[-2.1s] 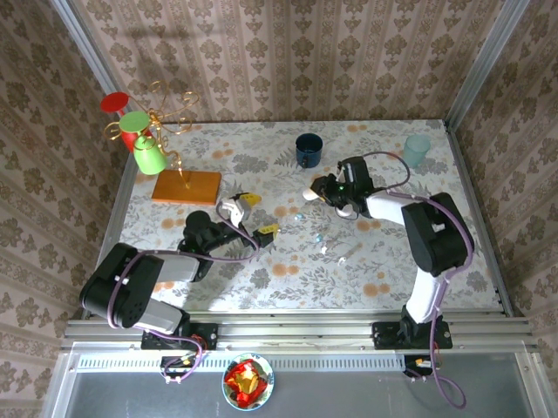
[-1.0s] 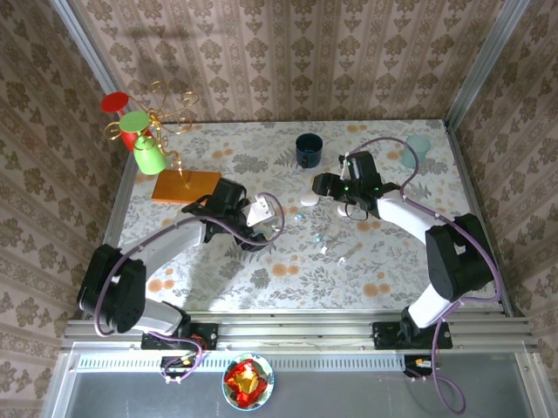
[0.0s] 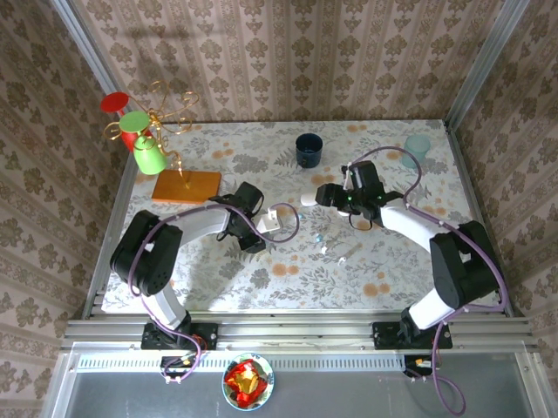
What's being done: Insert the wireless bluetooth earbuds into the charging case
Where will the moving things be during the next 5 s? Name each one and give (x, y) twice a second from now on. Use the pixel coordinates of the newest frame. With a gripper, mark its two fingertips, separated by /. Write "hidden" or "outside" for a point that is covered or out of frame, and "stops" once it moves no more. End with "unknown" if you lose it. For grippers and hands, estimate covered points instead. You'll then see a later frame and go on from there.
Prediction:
robot's left gripper: (257, 236)/(261, 246) (263, 227)/(266, 237) (279, 223)/(281, 236) (285, 223)/(287, 236) (286, 223)/(288, 235) (275, 213)/(284, 241) (272, 200)/(282, 229) (281, 195)/(287, 222) (295, 202)/(296, 223) stops
robot's right gripper: (319, 195)/(336, 200) (318, 203)/(333, 209) (301, 221)/(314, 223) (289, 225)/(301, 226) (288, 227)/(294, 229) (295, 221)/(298, 222) (298, 207)/(299, 210) (301, 210)/(300, 213) stops

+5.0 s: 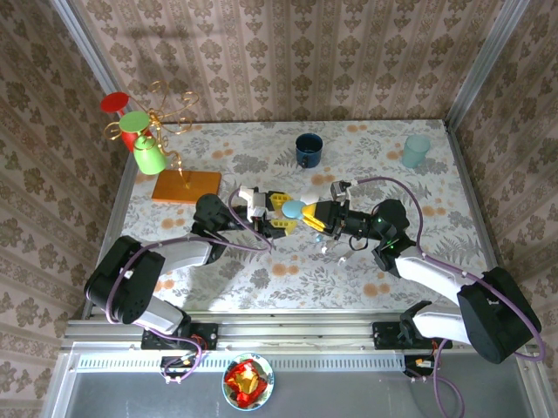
blue charging case: (294, 209) (295, 210) (295, 210) (295, 210) (293, 209) (288, 211) (286, 213) stops
robot's left gripper: (296, 204)/(297, 222) (297, 205)/(298, 222) (298, 206)/(298, 221) (298, 208)/(299, 220) (297, 206)/(297, 217) (286, 213)/(289, 221) (286, 214)/(288, 223) stops
robot's right gripper: (303, 211)/(302, 214) (304, 212)/(303, 214) (304, 212)/(303, 215) (304, 212)/(304, 215) (313, 207)/(318, 211) (308, 222)/(325, 205) (287, 221)/(304, 200) (286, 220)/(303, 198) (285, 220)/(303, 198) (285, 214)/(303, 193) (284, 202)/(304, 182)

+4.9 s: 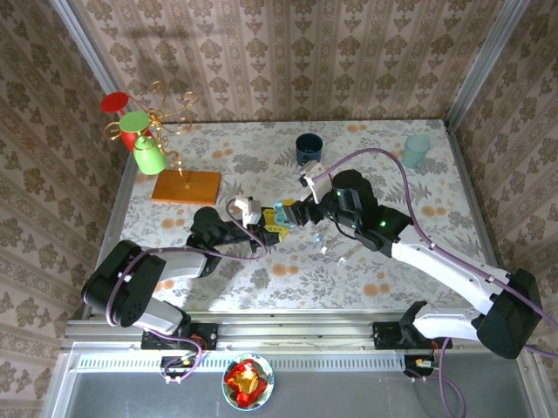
blue charging case: (284, 213) (278, 210) (269, 206) (269, 206) (263, 201) (259, 198) (255, 195) (243, 188) (225, 179) (220, 177) (220, 177)
robot's left gripper: (287, 218)/(289, 228) (279, 214)/(282, 223) (270, 209)/(274, 218) (270, 209)/(274, 218) (265, 205)/(269, 214) (262, 202)/(266, 211) (258, 200)/(263, 208) (244, 191)/(249, 199) (223, 181)/(229, 188) stops
robot's right gripper: (285, 201)/(305, 182) (306, 196)/(326, 183) (322, 211)/(340, 215) (310, 229)/(328, 233) (305, 230)/(322, 232) (300, 241)/(317, 241) (294, 247)/(311, 247) (299, 247)/(318, 244) (299, 239)/(320, 231) (303, 241)/(315, 234) (304, 243)/(313, 237)

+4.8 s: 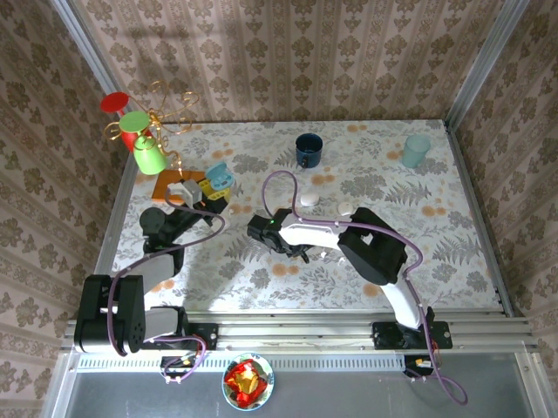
blue charging case: (220, 177) (220, 177) (230, 182) (245, 190) (262, 203) (275, 215) stops
blue earbud: hidden hidden hidden hidden hidden (297, 220) (279, 219) stops
robot's left gripper: (222, 180)/(228, 187) (222, 180)/(228, 187) (226, 182)/(232, 189) (248, 192)/(253, 200) (267, 208)/(271, 216) (276, 218)/(278, 228) stops
robot's right gripper: (304, 243)/(315, 236) (305, 243)/(311, 239) (311, 244)/(316, 241) (327, 232)/(333, 231) (325, 222)/(331, 222) (300, 220)/(304, 218) (280, 215)/(284, 213) (278, 218)/(282, 215) (278, 218)/(282, 216) (277, 220)/(283, 216) (284, 220)/(292, 214)

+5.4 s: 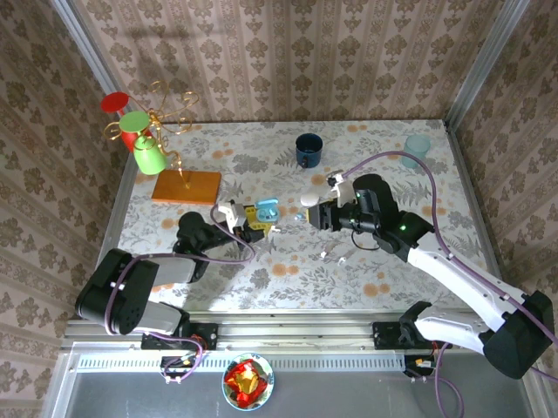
blue charging case: (267, 210) (256, 203) (255, 203) (254, 203) (254, 203) (250, 203) (242, 199) (235, 195) (235, 195) (235, 195) (240, 197)
blue earbud: (271, 214) (261, 206) (259, 206) (258, 206) (258, 206) (255, 206) (247, 202) (241, 198) (241, 198) (241, 198) (245, 200)
robot's left gripper: (268, 213)/(271, 222) (257, 205)/(262, 214) (255, 205)/(260, 214) (255, 206)/(260, 214) (255, 206)/(260, 214) (251, 206)/(256, 214) (244, 202)/(250, 210) (235, 198)/(242, 205) (235, 198)/(241, 205) (236, 198)/(242, 205) (242, 202)/(248, 209)
robot's right gripper: (307, 211)/(316, 207) (315, 200)/(327, 200) (297, 201)/(309, 202) (294, 210)/(303, 210) (295, 216)/(305, 214) (304, 220)/(316, 217) (301, 220)/(313, 216) (299, 214)/(308, 210) (301, 215)/(306, 212) (308, 219)/(312, 217) (331, 233)/(336, 231)

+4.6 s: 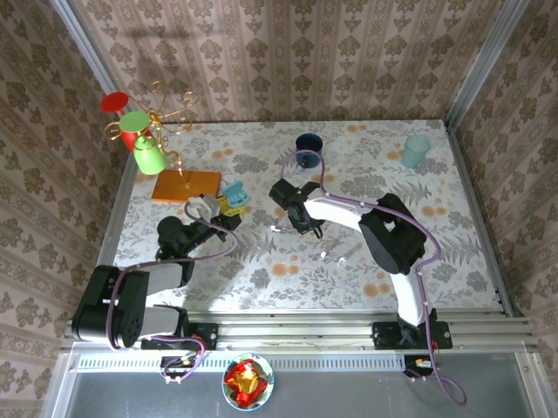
blue charging case: (235, 195) (241, 198) (241, 198) (241, 198) (241, 198) (245, 200) (262, 207) (274, 208) (279, 208) stops
blue earbud: (241, 198) (246, 200) (246, 200) (246, 200) (246, 200) (250, 203) (268, 210) (280, 210) (284, 211) hidden hidden
robot's left gripper: (237, 199)/(243, 206) (242, 202)/(248, 209) (242, 202)/(248, 209) (242, 202)/(248, 209) (242, 202)/(248, 209) (246, 204)/(252, 211) (265, 210)/(270, 219) (275, 209)/(280, 217) (280, 209)/(285, 218) stops
robot's right gripper: (312, 221)/(317, 219) (331, 233)/(336, 231) (328, 234)/(335, 229) (330, 234)/(336, 229) (332, 235)/(337, 231) (334, 233)/(338, 231) (330, 219)/(335, 219) (310, 214)/(313, 214) (282, 217)/(285, 216) (278, 211)/(281, 211) (277, 213)/(281, 212)

